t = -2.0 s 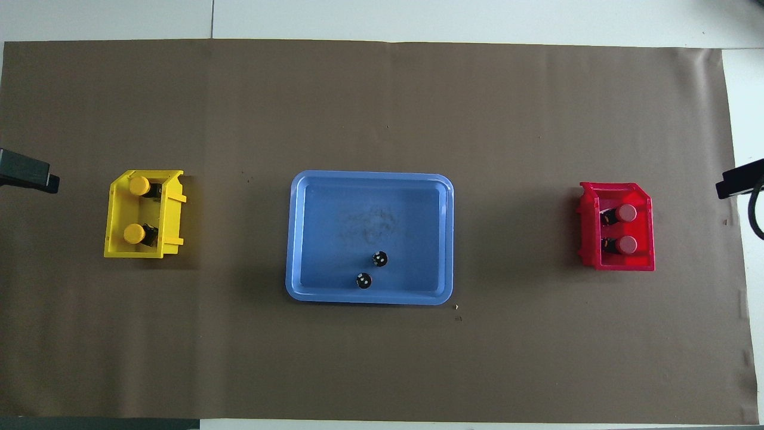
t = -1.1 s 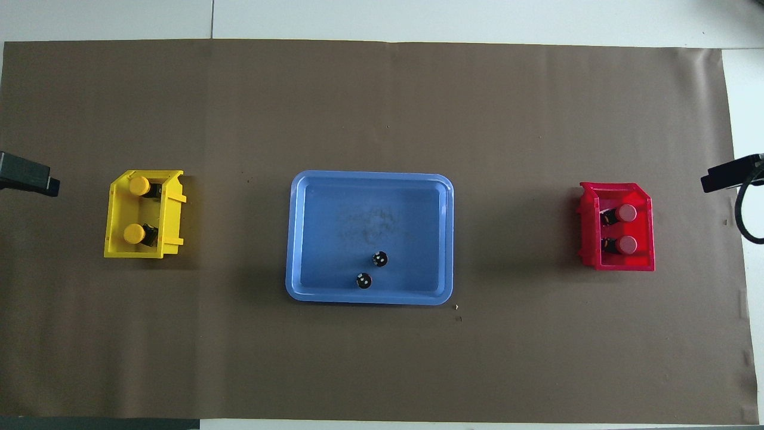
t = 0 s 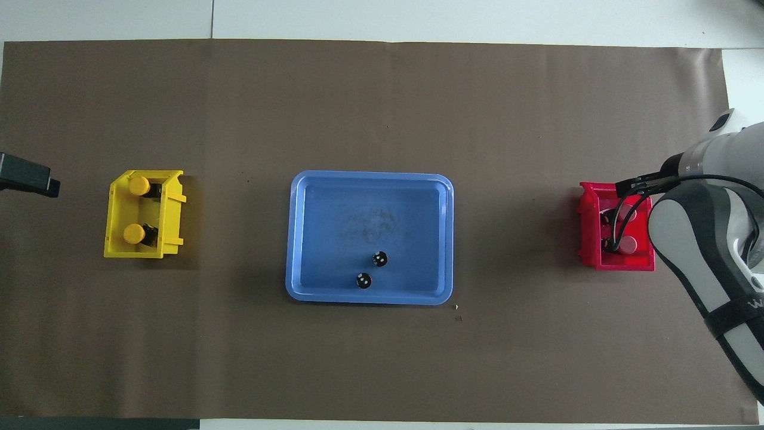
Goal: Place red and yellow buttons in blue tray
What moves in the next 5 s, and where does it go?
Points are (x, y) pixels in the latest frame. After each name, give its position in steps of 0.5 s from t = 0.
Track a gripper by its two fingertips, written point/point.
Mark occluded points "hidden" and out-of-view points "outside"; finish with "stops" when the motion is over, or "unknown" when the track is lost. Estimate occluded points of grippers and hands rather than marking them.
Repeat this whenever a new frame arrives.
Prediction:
red button: (618, 215) (618, 215) (618, 215) (618, 215) (616, 213) (579, 177) (559, 156) hidden hidden hidden (377, 202)
robot's left gripper: (50, 188)/outside (50, 188)/outside (50, 188)/outside (51, 189)/outside (52, 189)/outside (80, 184)/(19, 185) (116, 188)/(79, 190) (132, 178)/(98, 180) (148, 180)/(114, 182) (152, 184)/(118, 186) (149, 189)/(130, 191)
robot's right gripper: (652, 184)/(618, 190) (639, 198)/(608, 202) (638, 203)/(607, 207) (635, 210)/(606, 214) (632, 212)/(613, 215) (650, 170)/(628, 175) (480, 161)/(458, 161) (386, 188)/(367, 186) (386, 201)/(367, 200) (403, 193)/(360, 189) (573, 159)/(519, 159)

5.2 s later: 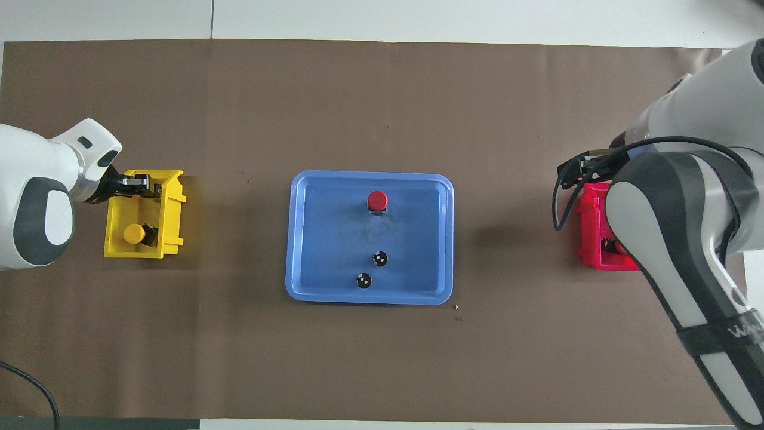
red button: (620, 245) (620, 245) (620, 245) (620, 245) (620, 245) hidden hidden hidden hidden hidden (425, 216)
yellow button: (146, 188) (105, 174) (258, 197) hidden hidden hidden hidden (341, 214) stops
robot's left gripper: (147, 189)/(128, 191) (94, 170)/(69, 172) (263, 192)/(241, 197) (328, 211)/(308, 216) (347, 214)/(328, 219) (349, 212)/(327, 218) (335, 202)/(288, 212) (140, 177)/(85, 179) (119, 199)/(73, 198) (134, 214)/(98, 214) (144, 223)/(110, 225)
robot's right gripper: (617, 178)/(564, 181) (649, 219)/(607, 225) (638, 229)/(604, 235) (641, 234)/(609, 241) (636, 242)/(605, 248) (626, 247)/(608, 251) (638, 214)/(620, 218) (491, 181)/(472, 182) (440, 207)/(423, 207) (435, 220)/(412, 221) (524, 175)/(472, 170)

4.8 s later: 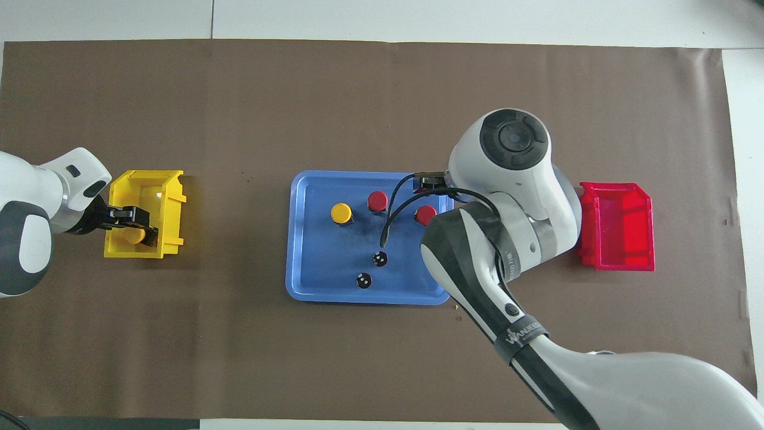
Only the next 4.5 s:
yellow button: (141, 234) (141, 234) (141, 234) (140, 225) (150, 194) (203, 182) (276, 210) (310, 223) stops
robot's left gripper: (142, 222)/(107, 223) (145, 224)/(111, 226) (149, 229)/(115, 232) (148, 227)/(128, 230) (126, 183)/(105, 185) (226, 176)/(205, 181) (308, 216)/(288, 221) (316, 215)/(297, 221) (319, 214)/(288, 223) (295, 203)/(247, 214)
robot's right gripper: (470, 194)/(425, 193) (631, 179)/(570, 171) outside/(734, 197) outside/(737, 199) outside/(731, 199) outside/(729, 200) outside/(725, 198) outside/(725, 191) stops

